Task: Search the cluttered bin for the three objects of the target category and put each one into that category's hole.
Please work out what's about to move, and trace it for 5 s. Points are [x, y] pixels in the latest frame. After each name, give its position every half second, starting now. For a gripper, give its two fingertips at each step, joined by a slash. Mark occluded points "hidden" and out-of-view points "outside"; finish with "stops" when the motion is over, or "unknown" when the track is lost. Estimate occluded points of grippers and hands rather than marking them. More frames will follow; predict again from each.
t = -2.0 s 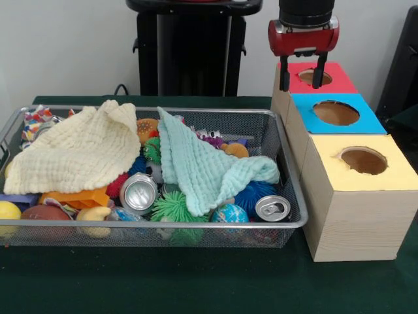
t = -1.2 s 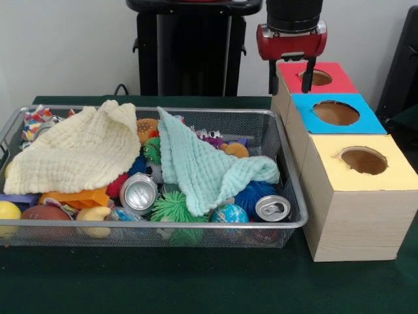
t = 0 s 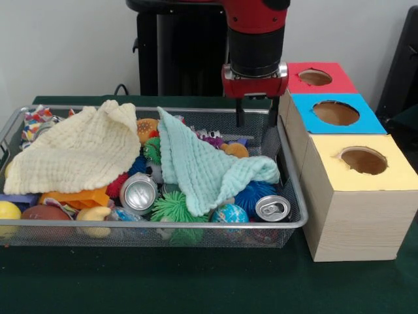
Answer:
mint green cloth: [206, 167] [206, 167] [206, 167] [206, 167] [206, 168] [206, 168] [208, 169] [209, 170] [210, 171] [211, 172] [207, 178]
gripper: [266, 124]/[243, 126] [245, 140]/[222, 141] [238, 148]/[216, 149] [241, 152]/[219, 154] [241, 157]/[219, 159] [242, 157]/[220, 159] [247, 156]/[225, 157] [261, 156]/[238, 158] [264, 157]/[240, 159] [258, 172]/[233, 175] [237, 206]/[212, 208]

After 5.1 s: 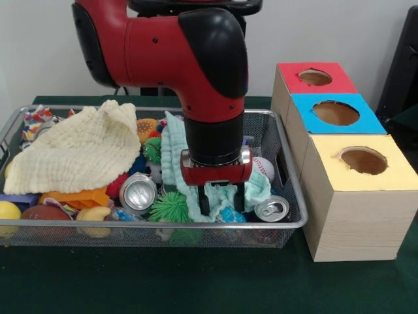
mint green cloth: [206, 180] [207, 180] [208, 177] [210, 173] [210, 173] [208, 173] [204, 172] [198, 174] [197, 182] [202, 184] [202, 184]
gripper: [234, 209]/[209, 212] [234, 208]/[209, 212] [232, 198]/[206, 202] [248, 159]/[222, 164] [262, 144]/[238, 148] [251, 162]/[228, 167] [235, 174]/[212, 179] [224, 181]/[201, 185] [216, 191]/[192, 195] [228, 189]/[202, 195] [246, 170]/[218, 175]

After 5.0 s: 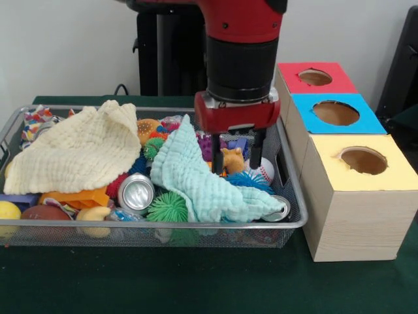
gripper: [246, 169]/[219, 174] [269, 148]/[243, 153] [276, 141]/[252, 147] [281, 146]/[258, 152] [291, 151]/[269, 158] [291, 151]/[270, 157] [281, 152]/[258, 158] [263, 150]/[239, 156] [230, 151]/[205, 155] [225, 160]/[201, 164] [237, 171]/[214, 177]

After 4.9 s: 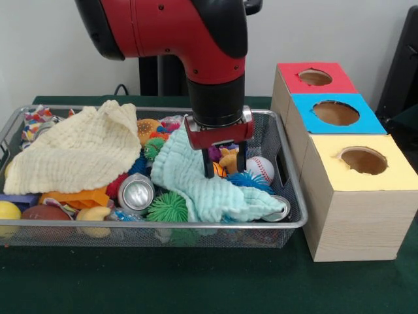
mint green cloth: [202, 185] [203, 186] [207, 186] [209, 186] [209, 186] [209, 186] [209, 186] [209, 186] [210, 186] stops
gripper: [235, 169]/[212, 174] [238, 177]/[215, 183] [241, 176]/[217, 181] [263, 165]/[238, 171] [283, 174]/[258, 180] [255, 201]/[229, 205] [223, 211]/[196, 214] [181, 213]/[154, 215] [173, 218]/[148, 221] [176, 216]/[150, 218] [184, 197]/[159, 199]

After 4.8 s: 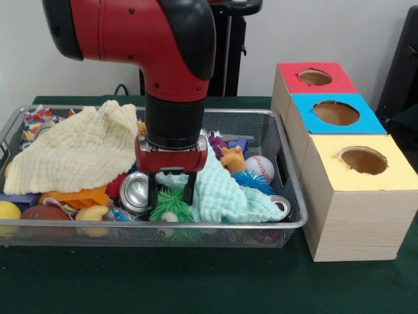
mint green cloth: [211, 186] [214, 185] [216, 184] [217, 183] [220, 182] [221, 177] [221, 175] [221, 173] [225, 164] [238, 148] [254, 137]
tan plush toy: [233, 159] [233, 159] [233, 159] [233, 159] [234, 158] [234, 158] [235, 158] [236, 159] hidden [249, 148] hidden
multicolored spiky caterpillar toy: hidden [168, 143] [169, 144] [169, 144] [169, 143] [170, 141] [172, 140] [174, 139] [178, 138] [193, 140] [204, 136]
small soccer ball: hidden [161, 171] [161, 171] [161, 171] [162, 171] [164, 170] [166, 170] [169, 170] [173, 169] stops
gripper: [181, 204]/[156, 206] [184, 186]/[171, 187] [183, 177]/[183, 177] [185, 177]/[184, 177] [192, 173]/[169, 175] [190, 163]/[168, 165] [196, 161]/[173, 163] [203, 161]/[181, 163] [219, 153]/[198, 154] [239, 139]/[218, 140] [250, 131]/[231, 132]

